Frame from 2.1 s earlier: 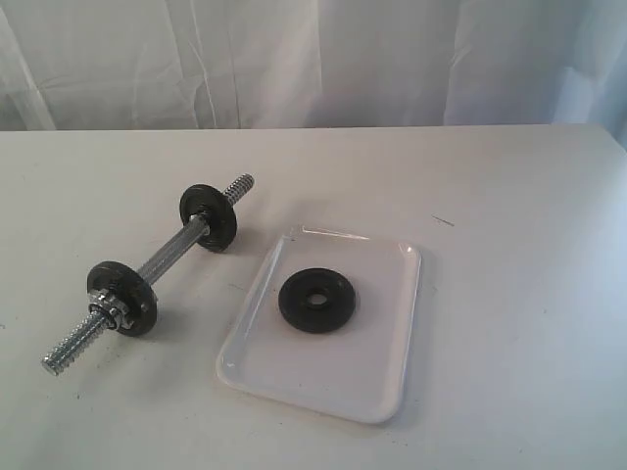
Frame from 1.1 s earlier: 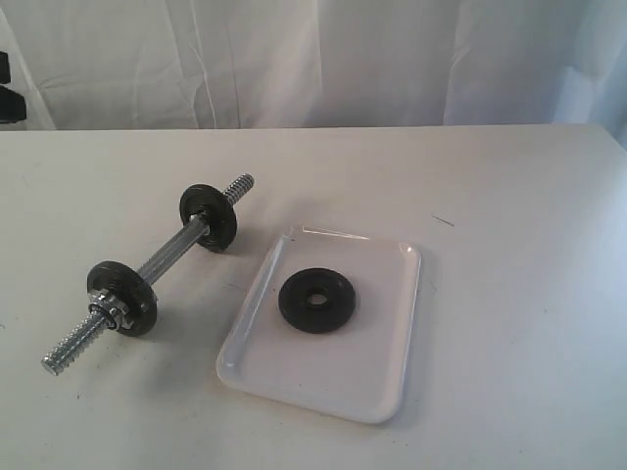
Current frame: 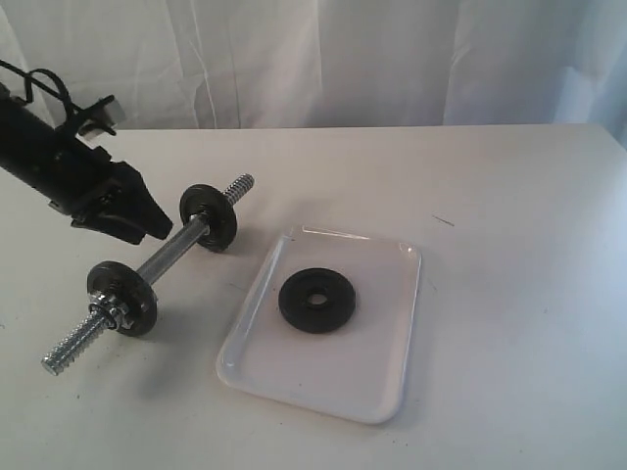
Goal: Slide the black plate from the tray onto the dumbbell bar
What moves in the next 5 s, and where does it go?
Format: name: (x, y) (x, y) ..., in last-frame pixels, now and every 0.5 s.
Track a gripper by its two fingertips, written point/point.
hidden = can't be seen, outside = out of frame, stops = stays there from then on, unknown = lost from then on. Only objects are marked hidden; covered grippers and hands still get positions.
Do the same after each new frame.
dumbbell bar with weights: (161, 262) (161, 262) (161, 262) (160, 262) (158, 260) (152, 256) (147, 233) (125, 274) (124, 273) (122, 273) (124, 268)
robot's left gripper: (145, 247)/(177, 235) (170, 242)/(204, 245) (176, 265)/(210, 271) (191, 272)/(212, 276) (194, 268)/(212, 273) (186, 250)/(202, 258) (173, 227)/(189, 235) (153, 265)/(171, 275) (145, 266)/(163, 276) (146, 266)/(164, 276) (150, 254)/(169, 264)
robot's right gripper: outside outside outside outside outside outside outside outside outside (449, 134)/(469, 127) (304, 234)/(373, 217)

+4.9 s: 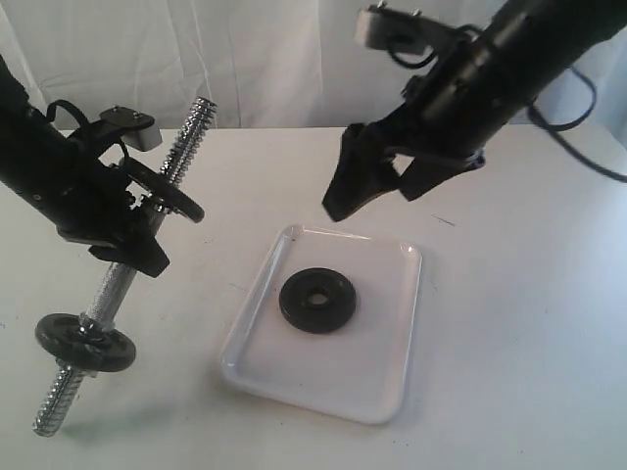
dumbbell bar with weights: (123, 268) (124, 266) (124, 266) (124, 266) (124, 266) (124, 266) (124, 266) (124, 266) (124, 271) (125, 280) (122, 288)
black weight plate: (316, 300) (316, 300) (316, 300) (319, 299) (322, 299) (324, 299) (330, 307) (336, 316) (343, 286) (325, 210) (302, 156)
robot's left gripper: (149, 257)/(167, 266) (150, 254)/(169, 264) (151, 254)/(169, 264) (151, 254)/(169, 264) (151, 254)/(169, 264) (151, 254)/(169, 264) (151, 254)/(169, 264) (151, 254)/(169, 264) (150, 258)/(167, 269) (150, 271)/(165, 284) (156, 279)/(166, 294)
robot's right gripper: (328, 213)/(398, 198) (290, 269)/(346, 224) (281, 306)/(331, 256) (287, 320)/(333, 269) (290, 326)/(335, 273) (301, 330)/(345, 277) (297, 334)/(339, 284) (295, 334)/(345, 289) (306, 308)/(365, 282) (282, 197)/(340, 202) (254, 127)/(309, 157)

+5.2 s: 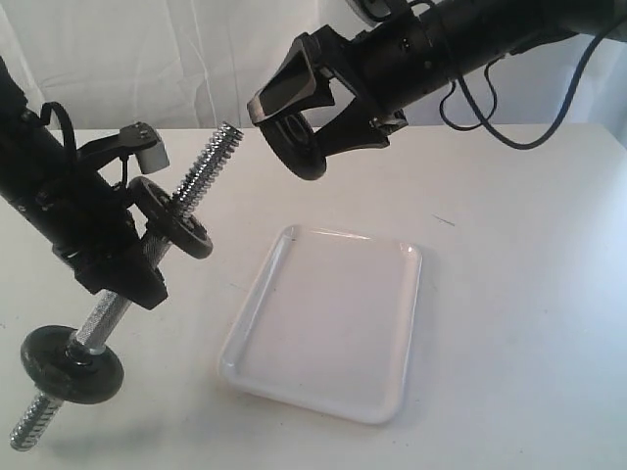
dumbbell bar with weights: (121, 292) (117, 298) (115, 303) (118, 304) (126, 308) (135, 303) (144, 296) (153, 289) (151, 298) (148, 303) (161, 294)
black weight plate: (291, 141) (284, 131) (272, 123) (257, 143) (259, 158) (257, 165) (253, 170) (249, 174) (232, 206) (215, 240) (219, 227)
robot's left gripper: (155, 285)/(163, 301) (152, 294)/(156, 313) (150, 299)/(152, 318) (153, 301)/(154, 321) (164, 307)/(164, 328) (170, 296)/(172, 317) (190, 285)/(193, 305) (191, 284)/(193, 305) (186, 291)/(188, 312) (178, 291)/(181, 313) (192, 266)/(209, 276)
robot's right gripper: (252, 116)/(305, 150) (245, 101)/(297, 142) (227, 92)/(287, 133) (208, 111)/(272, 147) (211, 133)/(271, 167) (211, 132)/(271, 164) (196, 148)/(257, 174) (195, 150)/(255, 176) (167, 86)/(231, 128) outside/(230, 7) outside

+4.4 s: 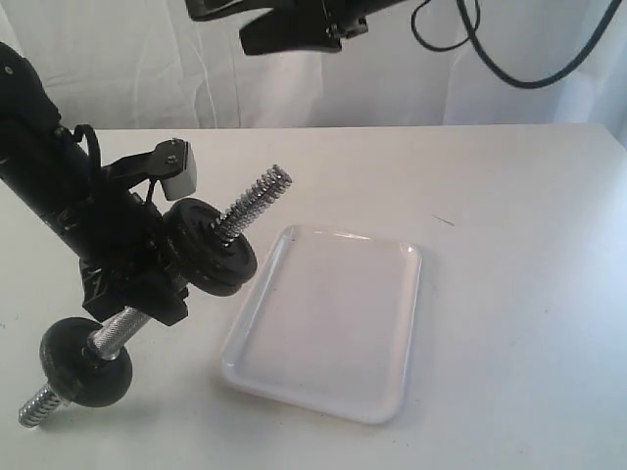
dumbbell bar with weights: (146, 305) (158, 296) (170, 287) (171, 289) (168, 298) (171, 306) (172, 333) (206, 384) (243, 445) (250, 457) (250, 457)
black weight plate: (215, 243) (218, 230) (221, 216) (224, 226) (231, 237) (244, 250) (255, 285) (296, 362) (338, 443) (349, 463) (353, 465)
robot's left gripper: (181, 295)/(182, 317) (186, 261)/(201, 274) (197, 266)/(220, 269) (199, 270)/(222, 271) (201, 283)/(221, 289) (206, 292)/(218, 306) (209, 327)/(209, 351) (245, 379)/(237, 412) (269, 464)/outside outside outside
robot's right gripper: (186, 5)/(237, 43) outside outside outside outside outside stops

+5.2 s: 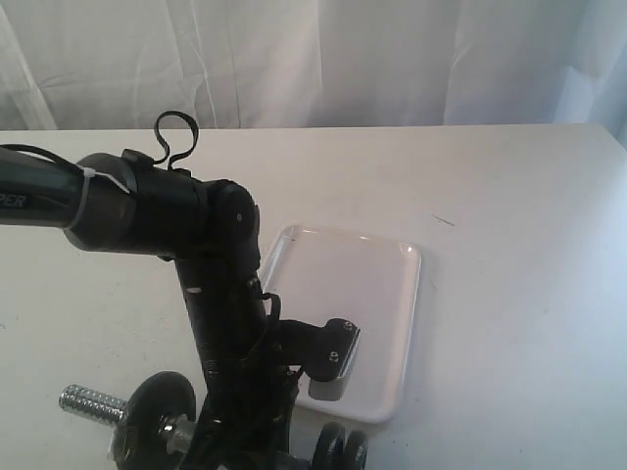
dumbbell bar with weights: (250, 455) (255, 443) (260, 430) (264, 422) (269, 420) (269, 413) stops
black weight plate: (355, 465) (357, 458) (359, 450) (364, 443) (373, 438) (376, 431) stops
robot's left gripper: outside (283, 455)/outside (287, 447)/outside (296, 443)/outside (298, 440)/outside (276, 433)/outside (279, 418)/(272, 468) (276, 419)/outside (280, 400)/(273, 452) (282, 383)/(274, 437) (268, 319)/(269, 335)

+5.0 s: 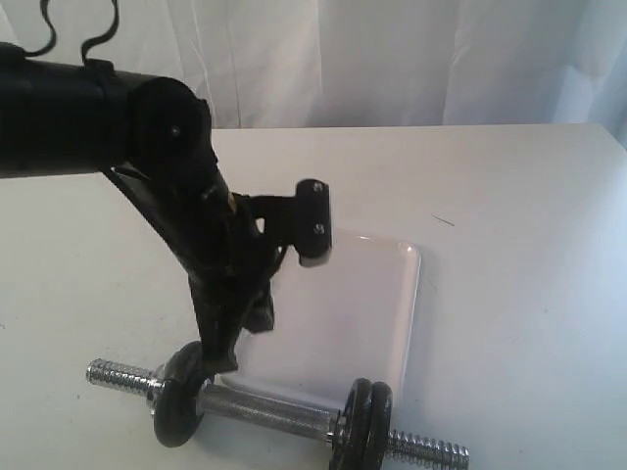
robot's left gripper: (268, 319)/(269, 335) (138, 158)/(142, 160) outside outside outside outside outside outside outside outside outside
robot's right gripper: outside outside (558, 114)/(559, 114) (590, 148)/(590, 148) outside outside outside stops

